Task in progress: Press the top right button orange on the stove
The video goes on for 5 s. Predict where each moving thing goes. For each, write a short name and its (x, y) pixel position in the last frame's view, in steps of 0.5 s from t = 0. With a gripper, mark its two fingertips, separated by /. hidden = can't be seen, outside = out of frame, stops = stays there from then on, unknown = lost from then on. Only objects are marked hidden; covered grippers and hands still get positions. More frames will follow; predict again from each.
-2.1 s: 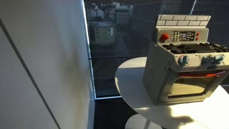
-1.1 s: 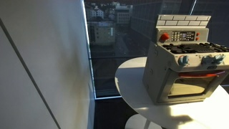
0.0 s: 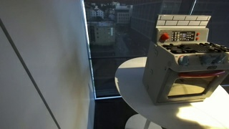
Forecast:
black robot gripper: outside outside outside outside outside outside (215, 32)/(228, 33) (209, 33)/(223, 33) (202, 34)/(218, 34) (201, 34)/(217, 34) (201, 33)/(216, 33)

